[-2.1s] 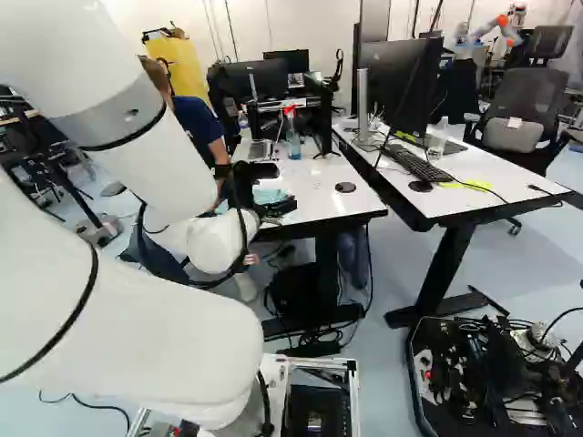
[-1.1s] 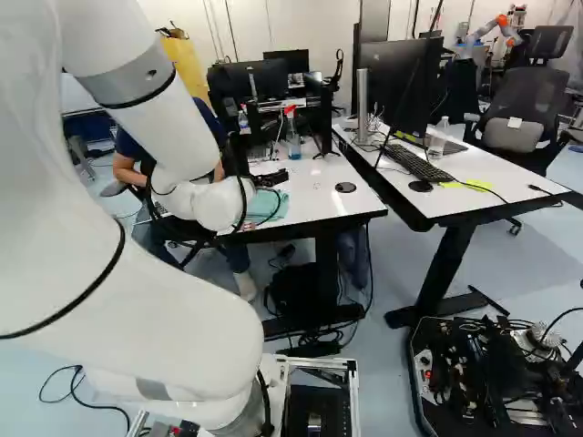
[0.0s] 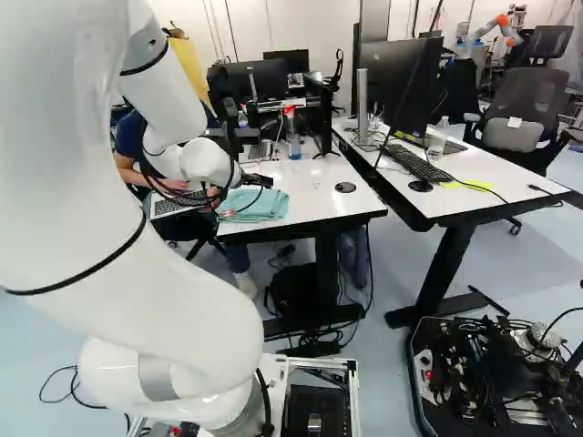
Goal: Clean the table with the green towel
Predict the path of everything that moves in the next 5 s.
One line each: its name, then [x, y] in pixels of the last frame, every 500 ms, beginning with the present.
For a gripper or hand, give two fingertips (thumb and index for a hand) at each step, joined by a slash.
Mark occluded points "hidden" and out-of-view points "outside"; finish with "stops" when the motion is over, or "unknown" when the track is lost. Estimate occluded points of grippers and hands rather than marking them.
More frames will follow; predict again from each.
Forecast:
human hand on the left: [186, 185]/[189, 190] [184, 186]/[187, 192] [183, 187]/[185, 193] [180, 188]/[184, 194] [180, 190]/[182, 196] [178, 193]/[178, 200] stops
human hand on the right: [207, 194]/[211, 205] [207, 195]/[212, 206] [208, 195]/[214, 207] [210, 196]/[214, 206] [204, 194]/[208, 203] [189, 189]/[193, 197] [183, 187]/[187, 194] stops
robot's right gripper: [234, 188]/[270, 188] [233, 192]/[268, 194] [233, 195]/[268, 197] [234, 196]/[268, 198] [234, 196]/[268, 198] [234, 196]/[268, 198] [234, 197]/[269, 199] [241, 199]/[263, 200] [252, 200]/[253, 200] [251, 193]/[252, 193] [255, 184]/[256, 184]

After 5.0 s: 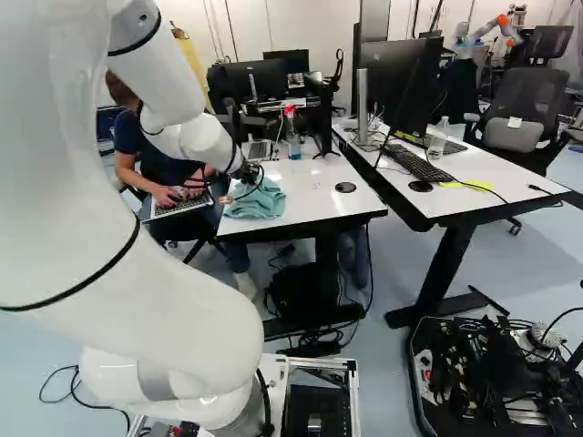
green towel: [256, 198] [268, 191] [281, 185] [296, 180] [305, 179] [308, 183] [311, 188] [312, 191] stops
robot's right gripper: [255, 184]/[256, 184] [267, 174]/[268, 174] [280, 163]/[281, 163] [295, 160]/[297, 160] [308, 158]/[310, 158] [311, 166]/[312, 167] [311, 176]/[312, 176] [311, 182]/[313, 182] [311, 184]/[312, 184] [309, 188]/[310, 188] [308, 192]/[309, 192]

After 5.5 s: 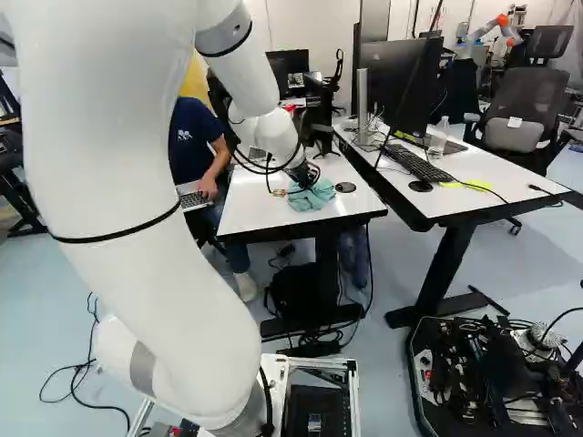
green towel: [311, 195] [320, 191] [324, 188] [322, 187] [317, 192] [316, 197] [322, 195] [328, 191] [325, 189] [319, 191] [314, 196]
human hand on the right: [199, 191]/[204, 198] [207, 195]/[213, 207] [209, 197]/[213, 208] [210, 198]/[214, 208] [207, 199]/[212, 208] stops
robot's right gripper: [311, 191]/[312, 191] [321, 186]/[323, 187] [329, 181]/[330, 181] [319, 179]/[320, 180] [315, 185]/[316, 186] [314, 192]/[316, 192] [327, 189]/[328, 189] [332, 183]/[334, 183] [324, 178]/[325, 178] [315, 182]/[316, 183] [309, 189]/[310, 189]

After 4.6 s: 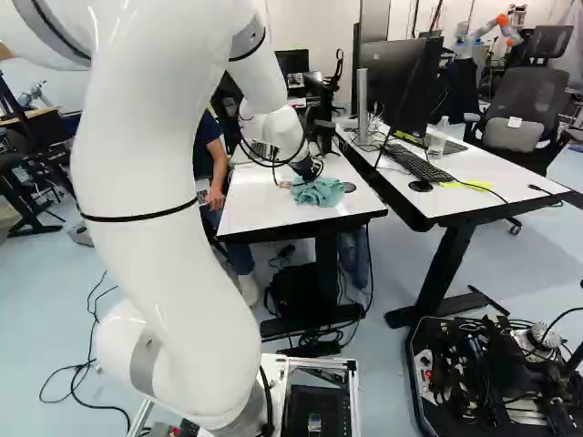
green towel: [318, 191] [312, 198] [309, 198] [303, 197] [299, 198] [299, 194] [299, 190] [303, 185] [307, 185] stops
robot's right gripper: [314, 184]/[315, 184] [308, 190]/[309, 191] [307, 185]/[308, 185] [301, 179]/[302, 179] [297, 180]/[298, 180] [297, 179]/[299, 179] [299, 172]/[300, 172] [303, 166]/[304, 167] [309, 171]/[310, 172] [310, 180]/[311, 180] [309, 182]/[310, 182]

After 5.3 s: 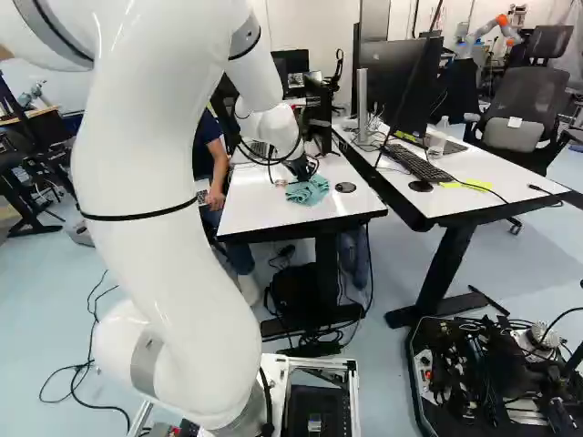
green towel: [307, 190] [307, 191] [316, 193] [324, 192] [325, 190] [321, 193] [320, 195] [326, 193] [327, 189] [321, 187] [310, 189]
robot's right gripper: [309, 184]/[310, 185] [308, 187]/[309, 187] [320, 189]/[321, 190] [330, 186]/[331, 186] [323, 181]/[324, 181] [316, 184]/[317, 185] [317, 190]/[318, 190] [329, 187]/[330, 188] [329, 181]/[330, 181] [319, 180]/[320, 180] [306, 183]/[307, 183]

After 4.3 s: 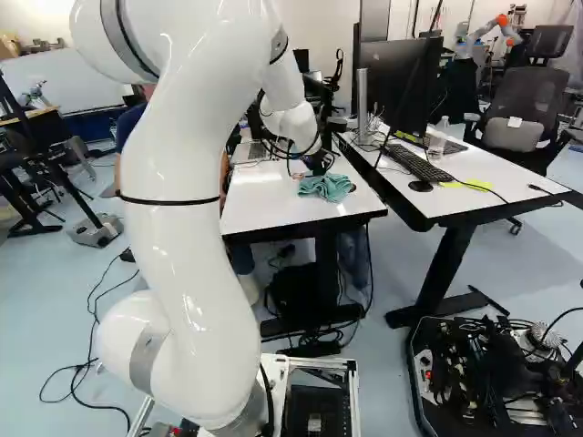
green towel: [325, 187] [314, 188] [303, 190] [297, 193] [291, 195] [285, 196] [283, 196] [286, 195] [293, 194] [303, 193] [310, 192]
robot's right gripper: [323, 179]/[324, 179] [311, 181]/[312, 181] [299, 186]/[301, 186] [291, 186]/[292, 186] [288, 182]/[289, 182] [276, 185]/[277, 185] [275, 184]/[276, 184] [288, 182]/[289, 182] [301, 181]/[303, 181] [315, 179]/[316, 179] [321, 180]/[322, 181]

